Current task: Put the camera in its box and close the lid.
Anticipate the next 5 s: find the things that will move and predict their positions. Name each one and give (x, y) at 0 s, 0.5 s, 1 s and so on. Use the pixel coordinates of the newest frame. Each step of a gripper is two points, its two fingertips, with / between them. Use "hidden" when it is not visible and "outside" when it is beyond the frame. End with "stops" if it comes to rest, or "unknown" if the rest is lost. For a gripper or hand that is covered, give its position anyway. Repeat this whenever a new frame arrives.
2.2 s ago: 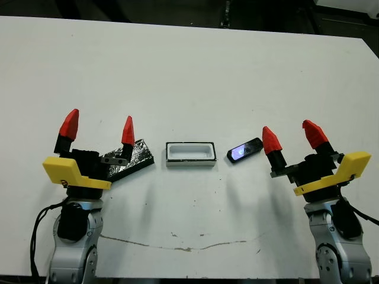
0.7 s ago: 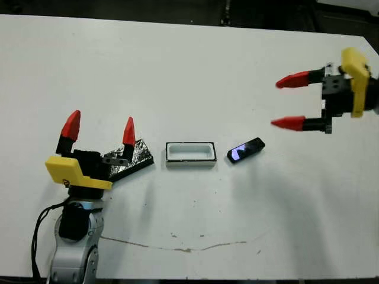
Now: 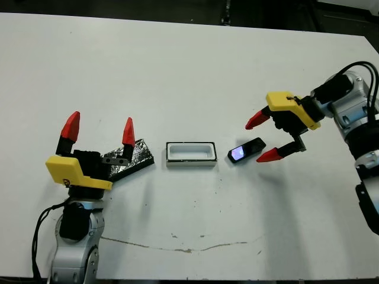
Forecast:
small black camera: (246, 150) (246, 150) (246, 150) (247, 152) (249, 145) (239, 132) (216, 137) (198, 143) (190, 138) (189, 139) (190, 144)
right gripper: (256, 161)/(246, 128) (253, 160)/(244, 132) (249, 159)/(243, 137) (249, 159)/(243, 143) (249, 152)/(246, 139) (237, 139)/(238, 126) (212, 144)/(215, 131) (195, 149)/(197, 137) (187, 146)/(189, 133) (186, 147)/(187, 133) (187, 151)/(187, 138)

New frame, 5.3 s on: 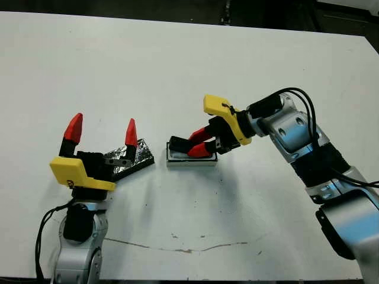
left gripper: (81, 113)/(133, 118) (81, 114)/(133, 119) (80, 114)/(132, 119) (81, 115)/(132, 120) (81, 115)/(132, 120) (81, 116)/(133, 121) (81, 114)/(133, 119) (82, 111)/(134, 120) (106, 102)/(144, 134) (119, 112)/(144, 151) (125, 124)/(143, 162)
right gripper: (188, 154)/(188, 141) (191, 155)/(191, 141) (194, 154)/(194, 140) (194, 155)/(194, 141) (202, 159)/(199, 135) (209, 163)/(204, 128) (248, 127)/(271, 96) (267, 149)/(287, 144) (274, 148)/(277, 147) stops

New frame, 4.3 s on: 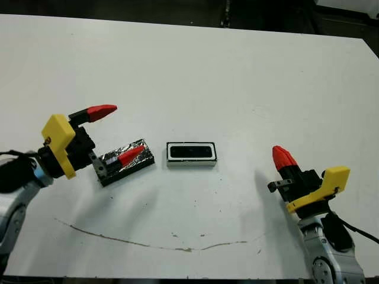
glossy black box lid: (125, 162) (125, 162) (125, 162) (124, 161) (124, 157) (128, 150) (132, 144) (144, 140) (163, 141) (171, 144) (174, 146)
left gripper: (117, 107)/(144, 147) (123, 119)/(144, 158) (126, 128)/(141, 167) (122, 132)/(137, 170) (121, 133)/(136, 167) (125, 131)/(140, 160) (130, 129)/(143, 154) (142, 128)/(154, 150) (163, 129)/(172, 151) (172, 131)/(179, 153) (175, 133)/(181, 156)

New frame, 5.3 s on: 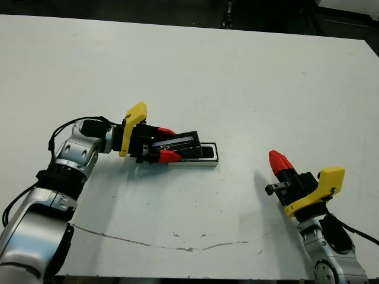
glossy black box lid: (176, 147) (181, 148) (186, 149) (193, 148) (197, 149) (198, 150) (197, 150) (197, 150) (194, 150) stops
left gripper: (177, 134)/(182, 157) (183, 136)/(188, 160) (188, 137)/(193, 160) (195, 135)/(200, 159) (201, 137)/(205, 161) (203, 135)/(206, 163) (203, 133)/(205, 165) (202, 132)/(204, 166) (196, 133)/(200, 169) (183, 135)/(189, 172) (168, 122)/(176, 162)

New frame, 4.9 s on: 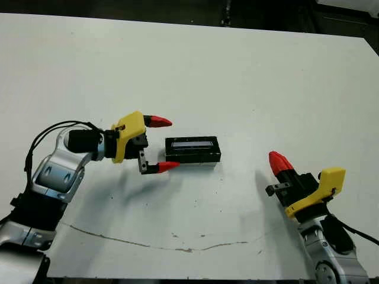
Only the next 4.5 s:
left gripper: (172, 124)/(180, 164) (153, 114)/(162, 156) (183, 93)/(205, 113) (199, 116)/(207, 124) (203, 129)/(207, 132) (200, 135)/(204, 137) (206, 133)/(210, 135) (201, 126)/(205, 128) (179, 112)/(183, 114) (158, 97)/(161, 99)

